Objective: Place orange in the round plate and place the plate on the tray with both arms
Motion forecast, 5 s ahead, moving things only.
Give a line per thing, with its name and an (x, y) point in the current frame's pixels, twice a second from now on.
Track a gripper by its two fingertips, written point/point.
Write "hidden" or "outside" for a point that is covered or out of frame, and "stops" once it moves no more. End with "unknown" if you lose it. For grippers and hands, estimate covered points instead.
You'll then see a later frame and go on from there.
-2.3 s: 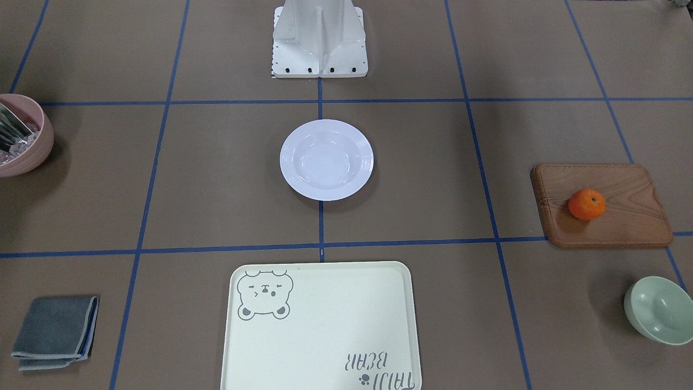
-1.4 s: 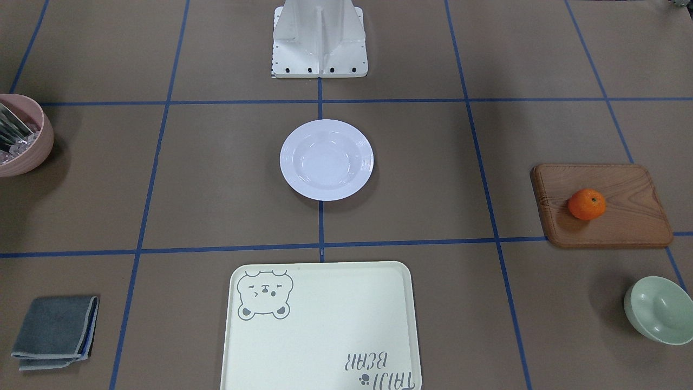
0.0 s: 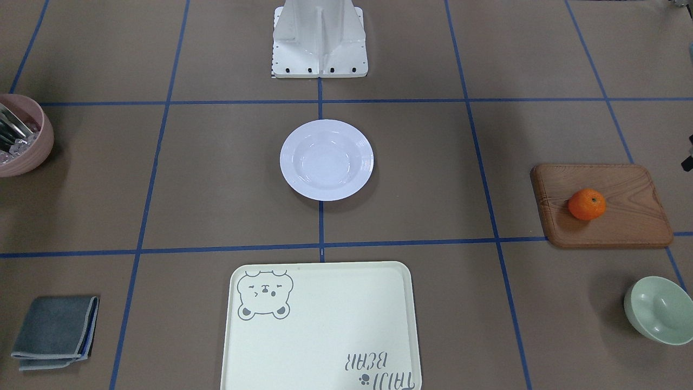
orange: (587, 205) (587, 205) (587, 205) (586, 205) (583, 205) (539, 195) (488, 184) (437, 175) (387, 166) (336, 157) (330, 158)
robot's left gripper: outside/(690, 168) (652, 199)/(609, 190) (620, 201)/(580, 192) (610, 209)/(571, 200) (597, 211)/(566, 204) (579, 204)/(548, 195) (505, 191)/(473, 185) (412, 164)/(381, 162) (363, 155)/(334, 155) (347, 160)/(319, 160) (344, 157)/(308, 156)
robot's right gripper: outside (15, 153)/outside (53, 150)/(5, 156) (61, 149)/(13, 155) (62, 149)/(14, 156) (74, 148)/(26, 156) (116, 150)/(73, 157) (167, 148)/(137, 149) (206, 135)/(183, 139) (225, 122)/(204, 130) (231, 117)/(211, 126)

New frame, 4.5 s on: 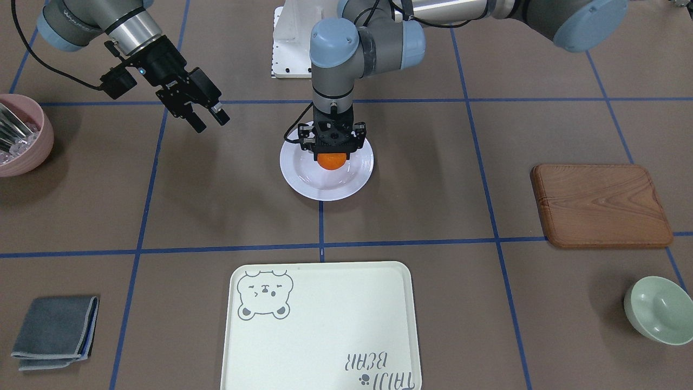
robot's left gripper: (347, 160)/(318, 161) (345, 157)/(307, 155) (409, 166)/(367, 163) (570, 196)/(519, 188) outside outside outside stops
robot's right gripper: (227, 121)/(206, 129) (231, 117)/(211, 126) (243, 114)/(225, 123) (264, 117)/(249, 123) (274, 119)/(260, 125) (279, 124)/(264, 129) (292, 132)/(277, 134) (302, 134)/(289, 136) (302, 138)/(293, 139) (303, 139)/(292, 140) (308, 140)/(295, 140)

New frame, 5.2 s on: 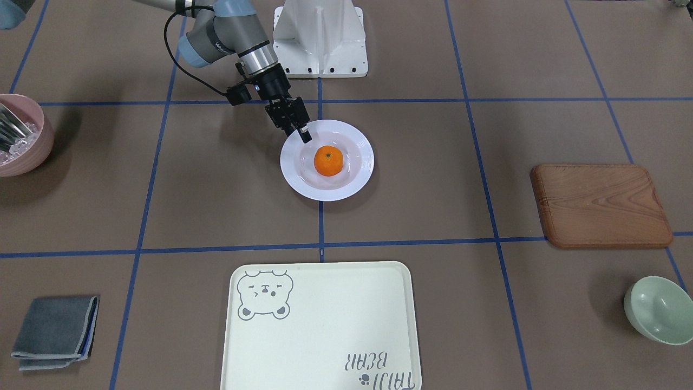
orange: (328, 160) (331, 163) (336, 169) (342, 175) (339, 196) (332, 224) (327, 255) (327, 299) (326, 342) (326, 363) (327, 359)
white round plate: (327, 159) (330, 162) (332, 162) (334, 162) (332, 180) (327, 206) (324, 236) (328, 278) (331, 321) (333, 342) (334, 340)
robot's right gripper: (308, 140)/(296, 141) (304, 144)/(300, 143) (303, 143)/(301, 143) (304, 136)/(304, 136) (305, 132)/(305, 132) (298, 146)/(298, 146) (293, 207)/(292, 207) (309, 279)/(308, 278) (314, 303)/(314, 302) (327, 272)/(322, 267) (323, 237)/(296, 228)

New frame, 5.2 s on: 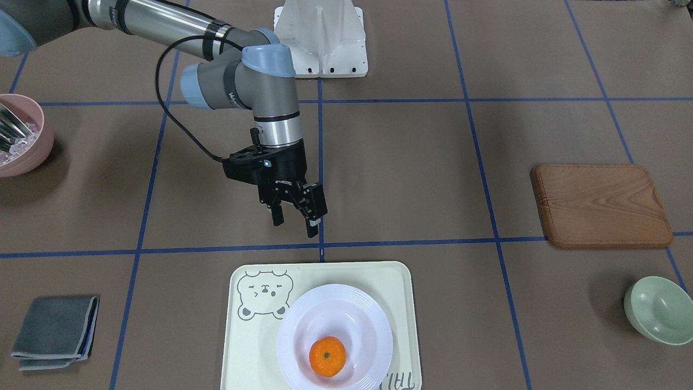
robot's right gripper: (296, 230)/(261, 220) (185, 224)/(138, 221) outside outside outside outside outside outside stops

